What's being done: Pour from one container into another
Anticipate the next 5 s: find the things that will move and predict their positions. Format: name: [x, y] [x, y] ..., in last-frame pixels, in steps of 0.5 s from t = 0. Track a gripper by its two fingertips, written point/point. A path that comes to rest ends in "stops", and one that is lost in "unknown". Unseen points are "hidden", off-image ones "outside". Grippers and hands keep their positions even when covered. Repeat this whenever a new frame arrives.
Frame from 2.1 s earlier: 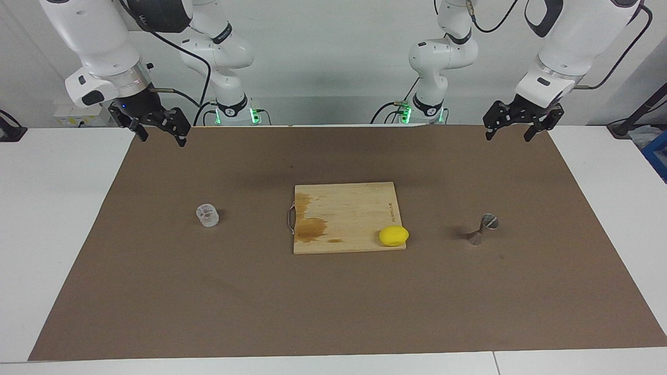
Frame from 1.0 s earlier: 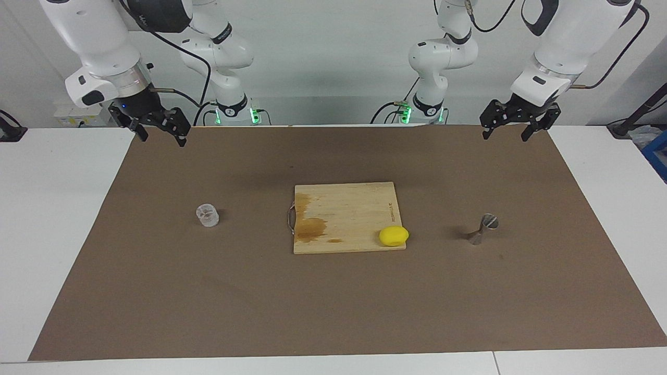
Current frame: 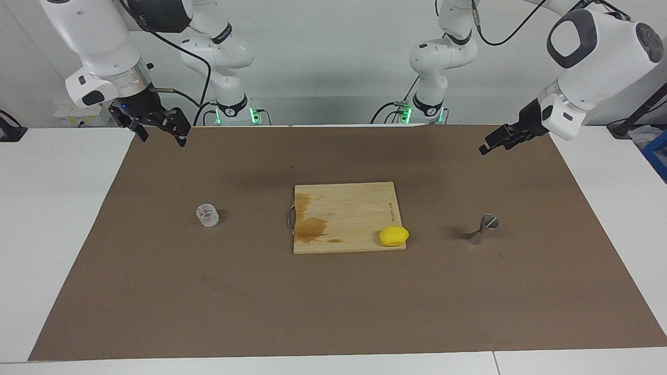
metal jigger: [484, 229] [484, 229] [484, 229] [484, 229] [484, 229] [484, 229] [484, 229] [484, 229] [471, 229] [430, 225] [376, 219]
robot's left gripper: [483, 152]/[505, 147] [489, 188]/[483, 167] [505, 214]/[482, 191] [506, 226]/[482, 203] [506, 231]/[481, 209] [502, 231]/[482, 213] [501, 231]/[482, 215] [498, 230]/[484, 218] [492, 230]/[479, 218] [437, 225]/[426, 210] [363, 215]/[355, 200]

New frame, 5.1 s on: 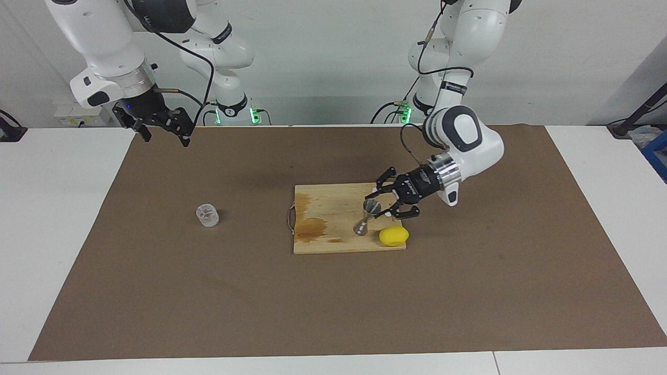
metal jigger: [367, 218] [319, 213] [314, 218] stops
robot's left gripper: [352, 213]/[343, 198] [320, 212]/[311, 199] [318, 222]/[309, 208] [319, 224]/[310, 210] [325, 227]/[309, 203] [333, 216]/[317, 190] [396, 237]/[380, 214] [440, 238]/[436, 218] [463, 212]/[481, 197] [469, 178]/[501, 176] [479, 147]/[512, 145]
robot's right gripper: [150, 139]/[186, 143] [150, 139]/[186, 143] [150, 139]/[186, 143] [150, 139]/[186, 143] [150, 139]/[186, 143] [150, 139]/[186, 143] [149, 139]/[186, 143] [151, 143]/[185, 151] [172, 151]/[192, 168] [183, 169]/[192, 190] [186, 185]/[188, 208]

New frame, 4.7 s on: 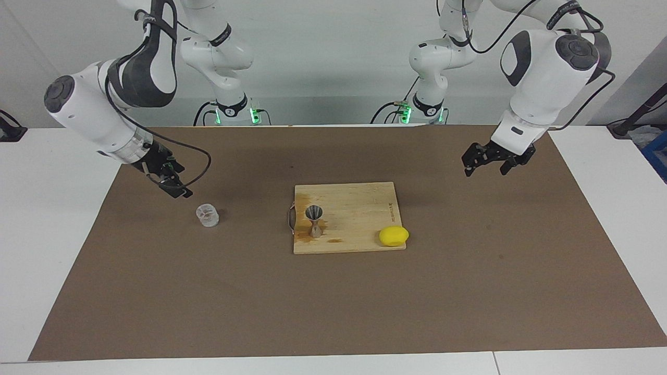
small clear glass: [207, 216] [207, 216] [207, 216] [207, 216] [207, 216] [207, 216] [207, 216] [209, 217] [224, 216] [242, 216] [257, 216]
robot's left gripper: [471, 158]/[504, 156] [487, 145]/[521, 142] [486, 143]/[520, 141] [486, 135]/[520, 134] stops
robot's right gripper: [183, 178]/[189, 201] [187, 188]/[187, 213] [189, 198]/[188, 222] [194, 206]/[193, 229] [198, 208]/[196, 232] [206, 209]/[204, 233] [208, 211]/[207, 231] [211, 215]/[210, 228] [221, 215]/[221, 228] [243, 213]/[242, 227] [258, 213]/[256, 228]

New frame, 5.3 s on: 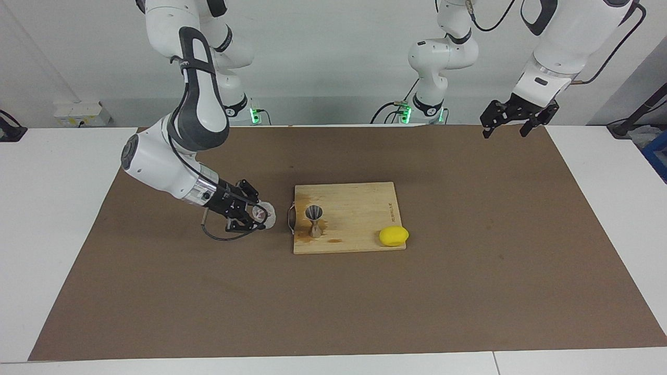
small clear glass: [264, 216] [273, 214] [283, 212] [295, 209] stops
robot's right gripper: [265, 212]/[262, 227] [274, 210]/[272, 226] [287, 208]/[286, 223] [292, 208]/[292, 223] [290, 208]/[292, 223] [290, 208]/[294, 221] stops

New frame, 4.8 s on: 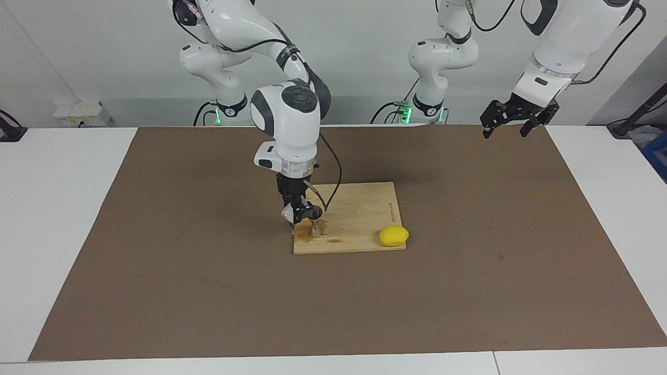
small clear glass: [295, 211] [293, 212] [283, 214] [255, 219] [239, 220] [231, 219] [224, 218] stops
robot's right gripper: [288, 210]/[296, 221] [287, 210]/[293, 222] [279, 212]/[282, 226] [255, 218]/[255, 233] [237, 218]/[235, 232] [230, 216]/[228, 230] [227, 215]/[226, 228] [227, 214]/[226, 229] [224, 212]/[223, 231] [207, 202]/[208, 223] [202, 197]/[222, 210]

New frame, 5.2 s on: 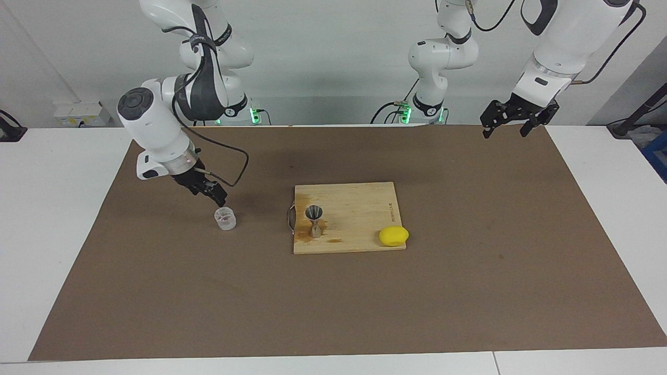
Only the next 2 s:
robot's right gripper: [199, 194]/[222, 205] [176, 170]/[205, 181] [146, 149]/[180, 157] [151, 142]/[187, 148] [156, 140]/[190, 146]

